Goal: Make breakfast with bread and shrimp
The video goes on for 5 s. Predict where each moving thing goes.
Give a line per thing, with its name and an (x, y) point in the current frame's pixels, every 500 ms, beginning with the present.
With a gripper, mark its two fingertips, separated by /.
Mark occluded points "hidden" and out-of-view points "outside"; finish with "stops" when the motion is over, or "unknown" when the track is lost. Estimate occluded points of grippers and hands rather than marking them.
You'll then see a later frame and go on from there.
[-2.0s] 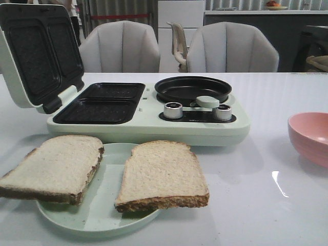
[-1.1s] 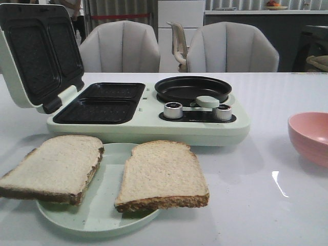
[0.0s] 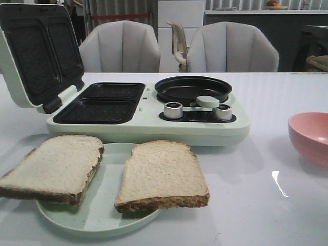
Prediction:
bread slice with dark crust: (54, 168) (54, 168) (54, 168) (54, 168) (54, 168) (54, 168) (54, 167) (53, 139) (58, 35) (101, 8) (117, 48)
robot's left gripper: outside outside outside outside outside outside (18, 157)/(13, 194) (6, 153)/(5, 168) outside outside (86, 31)/(89, 40)

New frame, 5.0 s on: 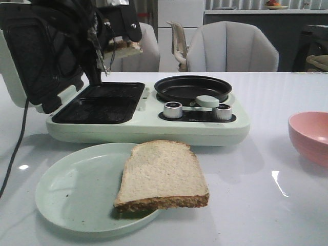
bread slice with dark crust: (117, 49) (110, 78) (108, 85) stops
bread slice with golden crust: (162, 176) (162, 176) (162, 176) (162, 176) (162, 176) (162, 176) (162, 176) (162, 176) (162, 176) (159, 177) (155, 158)
robot's left gripper: (87, 32)/(90, 42) (86, 62)/(90, 73) (70, 39)/(80, 61) (5, 1)/(31, 18) outside outside stops
robot's right gripper: outside outside outside outside outside outside (304, 101)/outside (205, 146)/(240, 172) (174, 163)/(205, 188) (173, 167)/(195, 186) (176, 152)/(187, 163)

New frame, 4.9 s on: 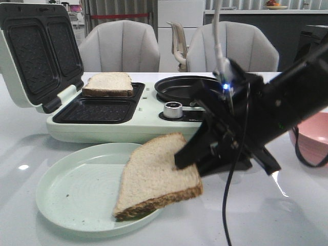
bread slice with golden crust: (157, 176) (134, 66) (104, 85) (89, 99) (92, 105) stops
robot's right gripper: (177, 163)/(189, 173) (141, 15)/(153, 30) (100, 52)/(110, 61) (96, 72)/(118, 90) (123, 11)/(143, 19) outside outside outside stops

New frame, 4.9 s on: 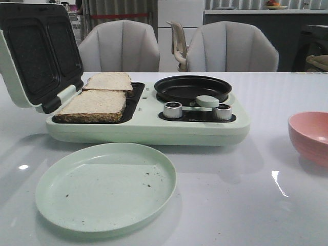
mint green sandwich maker lid: (40, 56) (69, 58) (83, 72) (97, 86) (99, 89) stops
pink bowl: (322, 138) (322, 138) (322, 138) (322, 138) (322, 138) (321, 138) (318, 134) (315, 130) (281, 91) (238, 41) (218, 19)
orange shrimp: hidden hidden hidden hidden hidden hidden hidden hidden hidden (215, 46) (210, 56)

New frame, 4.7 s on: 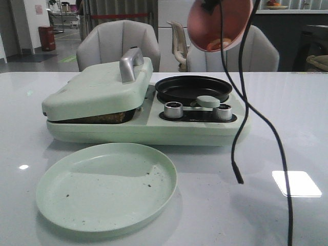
pink bowl: (220, 19) (217, 18) (214, 17) (211, 16) (222, 34) (320, 102) (312, 128) (310, 144) stops
orange shrimp: (215, 46) (205, 63) (196, 80) (186, 97) stops
orange shrimp: (222, 43) (214, 44) (207, 46) (199, 47) (213, 95) stops
robot's right gripper: outside outside outside outside (239, 2)/outside outside outside outside outside outside outside

